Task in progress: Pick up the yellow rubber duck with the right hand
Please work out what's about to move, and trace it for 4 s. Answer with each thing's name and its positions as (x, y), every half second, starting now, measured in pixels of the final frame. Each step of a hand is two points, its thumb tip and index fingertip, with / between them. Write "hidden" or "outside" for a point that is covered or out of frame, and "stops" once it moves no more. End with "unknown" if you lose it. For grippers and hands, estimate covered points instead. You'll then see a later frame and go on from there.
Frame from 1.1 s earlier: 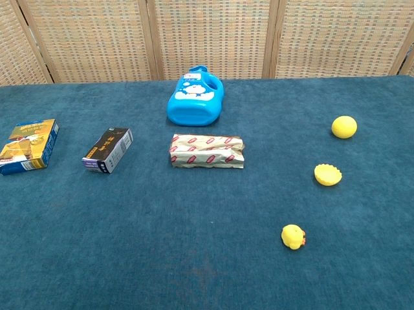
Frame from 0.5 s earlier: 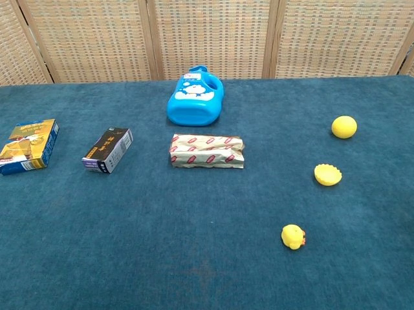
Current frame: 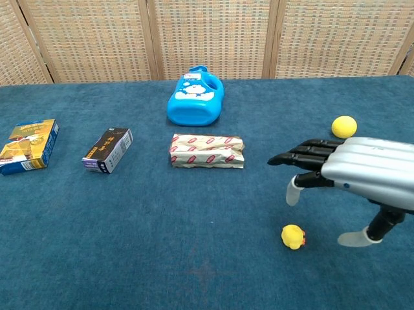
yellow rubber duck: (293, 237) (293, 237) (293, 233) (297, 233) (293, 218) (318, 162) (333, 154) (328, 165) (327, 167)
right robot hand: (340, 240)/(292, 203) (295, 245)/(260, 223) (299, 248)/(269, 230) (306, 244)/(282, 228) (303, 228)/(280, 212) (326, 172)/(307, 158) (340, 164)/(323, 150) (336, 174)/(318, 161) (336, 176)/(317, 163)

